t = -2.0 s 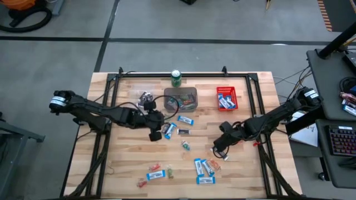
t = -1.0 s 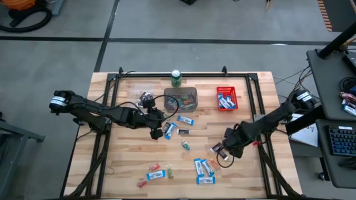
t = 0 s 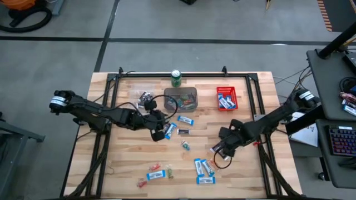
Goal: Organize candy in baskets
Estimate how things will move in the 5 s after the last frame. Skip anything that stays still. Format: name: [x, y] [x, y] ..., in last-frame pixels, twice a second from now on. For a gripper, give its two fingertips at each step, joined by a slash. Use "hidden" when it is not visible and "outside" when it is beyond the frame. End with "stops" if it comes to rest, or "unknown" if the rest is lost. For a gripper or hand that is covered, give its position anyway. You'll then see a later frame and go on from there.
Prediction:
small orange wrapped candy: [212, 152] [193, 114] [184, 102] [182, 101] [186, 102] stops
teal wrapped candy: [185, 146] [185, 146] [185, 146] [185, 146] [185, 146] [185, 146] [185, 146] [185, 146] [182, 133] [176, 108] [176, 102]
robot's left gripper: [167, 116]/[168, 121] [168, 125]/[169, 130] [167, 127]/[168, 132] [169, 129]/[170, 134] [174, 133]/[174, 138] [180, 142]/[179, 149] [186, 143]/[184, 150] [185, 144]/[183, 149] [184, 141]/[184, 141] [170, 102]/[170, 102] [170, 98]/[170, 99]
robot's right gripper: [225, 139]/[225, 139] [189, 109]/[189, 109] [185, 99]/[186, 99] [184, 100]/[185, 99] [187, 120]/[187, 118] [200, 150]/[200, 148] [200, 155]/[200, 153] [200, 154]/[200, 152] [200, 153]/[200, 151] [198, 147]/[198, 145] [198, 144]/[198, 142]

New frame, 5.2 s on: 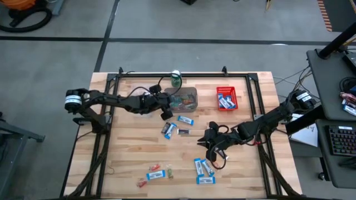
dark brown chocolate bar: hidden hidden hidden [217, 147] hidden hidden hidden hidden hidden hidden [199, 145]
robot's left gripper: [170, 97]/[171, 100] [171, 101]/[173, 107] [174, 115]/[175, 122] [175, 116]/[176, 123] [175, 116]/[176, 123] [175, 116]/[176, 123] [175, 116]/[176, 123] [175, 116]/[176, 123] [175, 116]/[176, 123] [176, 120]/[177, 127] [180, 133]/[179, 140]
robot's right gripper: [198, 144]/[198, 142] [198, 144]/[198, 142] [214, 150]/[215, 149] [223, 148]/[223, 146] [218, 148]/[217, 146] [216, 145]/[216, 143] [214, 143]/[214, 142] [215, 145]/[214, 139] [214, 142]/[214, 137] [212, 137]/[212, 137] [201, 147]/[201, 147]

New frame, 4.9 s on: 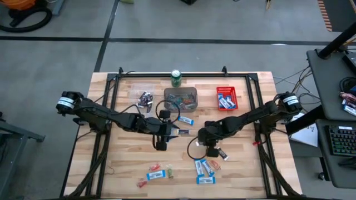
dark brown chocolate bar: [201, 143] [191, 149] [186, 148] [176, 134] [165, 116] hidden hidden hidden [140, 99] stops
robot's left gripper: [179, 130]/[178, 136] [184, 144]/[182, 151] [185, 147]/[184, 151] [179, 140]/[179, 140] [148, 101]/[148, 101] [139, 93]/[140, 94] [138, 92]/[141, 95] [155, 106]/[157, 111] [170, 129]/[172, 135] stops
robot's right gripper: [204, 144]/[204, 144] [190, 152]/[190, 152] [186, 149]/[186, 149] [184, 138]/[184, 136] [184, 129]/[185, 125] [185, 129]/[186, 126] [186, 132]/[187, 129] [191, 136]/[192, 134] [193, 137]/[193, 135] [193, 140]/[194, 138] [193, 140]/[193, 138]

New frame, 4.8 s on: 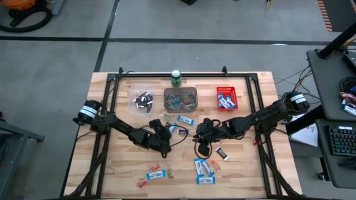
dark brown chocolate bar: [166, 128] [163, 122] [159, 116] [157, 111] stops
robot's left gripper: [168, 128]/[170, 135] [168, 131]/[168, 132] [168, 134]/[168, 134] [168, 133]/[168, 134] [167, 130]/[169, 136] [167, 130]/[169, 136] [168, 133]/[168, 133] [169, 137]/[169, 137] [167, 137]/[167, 137] stops
robot's right gripper: [193, 140]/[193, 138] [193, 140]/[193, 138] [193, 139]/[193, 137] [193, 138]/[193, 136] [192, 139]/[192, 137] [190, 140]/[190, 138] [189, 140]/[189, 138] [182, 133]/[184, 131] [176, 134]/[180, 129] [175, 137]/[176, 129] [172, 140]/[171, 133]

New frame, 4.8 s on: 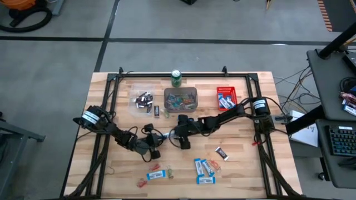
blue and white candy bar: [170, 135] [171, 136] [172, 136] [177, 131] [194, 115] [225, 101] [226, 100] stops
robot's left gripper: [166, 138]/[166, 138] [166, 139]/[166, 139] [166, 134]/[166, 134] [159, 125]/[159, 125] [156, 121]/[156, 121] [156, 121]/[156, 121] [157, 122]/[157, 122] [158, 124]/[158, 124] [159, 125]/[159, 125] [157, 117]/[157, 117] [160, 121]/[160, 121]
robot's right gripper: [174, 138]/[173, 130] [172, 140]/[171, 136] [171, 139]/[171, 136] [176, 136]/[175, 133] [205, 113]/[206, 110] [228, 95]/[231, 94] [224, 94]/[230, 91] [212, 104]/[216, 101] [200, 129]/[200, 122] [189, 133]/[189, 128] [189, 128]/[189, 127]

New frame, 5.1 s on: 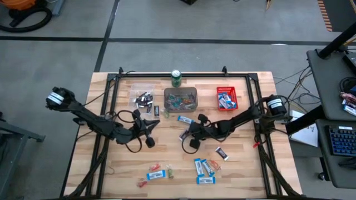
dark brown chocolate bar: [184, 135] [182, 143] [183, 144] [183, 144] [182, 143] [182, 143] [182, 143] [181, 144] [181, 138] [178, 136] [174, 136]
robot's left gripper: [160, 121]/[160, 121] [167, 136]/[167, 136] [178, 144]/[178, 144] [180, 145]/[180, 145] [178, 145]/[178, 145] [177, 145]/[177, 145] [177, 145]/[177, 145] [177, 145]/[177, 145] [173, 142]/[173, 142] [167, 133]/[167, 133] [162, 129]/[162, 136]
robot's right gripper: [188, 131]/[189, 130] [185, 140]/[185, 140] [185, 143]/[185, 143] [187, 142]/[187, 142] [187, 143]/[187, 143] [185, 138]/[186, 135] [183, 144]/[184, 138] [180, 144]/[181, 141] [181, 139]/[181, 139] [178, 134]/[178, 134] [174, 135]/[174, 134]

